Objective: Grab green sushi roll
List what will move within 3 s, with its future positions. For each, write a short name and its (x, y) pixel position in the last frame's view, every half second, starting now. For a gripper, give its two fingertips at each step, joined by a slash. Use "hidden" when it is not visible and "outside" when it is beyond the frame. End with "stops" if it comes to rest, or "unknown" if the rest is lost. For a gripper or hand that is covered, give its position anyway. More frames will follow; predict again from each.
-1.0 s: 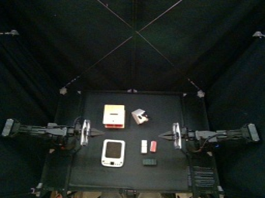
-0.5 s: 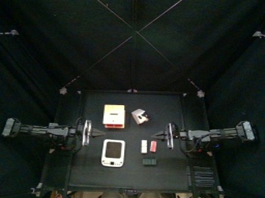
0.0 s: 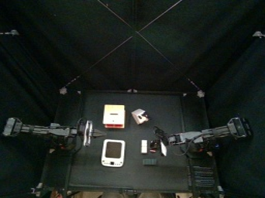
robot's right gripper: (148, 147)/(148, 147) (150, 148)/(150, 148) (150, 157)/(150, 157) (149, 167)/(150, 157) (148, 168)/(149, 158) (149, 168)/(150, 159) (148, 168)/(149, 160)

